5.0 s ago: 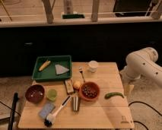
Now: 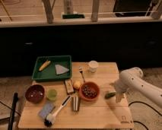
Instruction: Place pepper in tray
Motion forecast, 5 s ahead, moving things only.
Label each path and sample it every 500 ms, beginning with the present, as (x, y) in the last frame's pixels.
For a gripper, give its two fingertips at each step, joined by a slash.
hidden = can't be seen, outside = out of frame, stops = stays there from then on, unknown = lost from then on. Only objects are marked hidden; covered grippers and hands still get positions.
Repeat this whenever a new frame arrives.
green chili pepper: (114, 95) (112, 94) (111, 93) (110, 91) (109, 90) (107, 89) (106, 88) (105, 86) (104, 85) (102, 84) (101, 82)
robot's right gripper: (118, 102)/(111, 86) (118, 103)/(111, 87) (118, 104)/(111, 88) (117, 103)/(112, 91) (116, 99)/(114, 96) (116, 95)/(115, 94) (114, 93)/(114, 92) (112, 91)/(111, 89) (108, 88)/(107, 87) (105, 85)/(104, 84) (100, 83)/(99, 82)

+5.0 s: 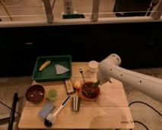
green chili pepper: (101, 82) (98, 81) (96, 80) (93, 79) (90, 78) (87, 77) (84, 75) (81, 74) (78, 73) (76, 72) (73, 71)
robot's right gripper: (100, 83)/(99, 82) (96, 81)/(95, 80) (93, 78)/(93, 77) (90, 76)/(89, 75) (87, 74)/(86, 73) (84, 73)/(83, 72) (82, 72)/(82, 71) (79, 71)/(79, 70) (77, 71)/(76, 70) (75, 70)/(74, 70) (72, 70)/(72, 69)

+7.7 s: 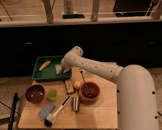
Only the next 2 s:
robot's right gripper: (64, 68)/(63, 68) (63, 68)/(62, 67) (62, 67)/(61, 67) (64, 69)/(58, 65) (67, 70)/(54, 63)

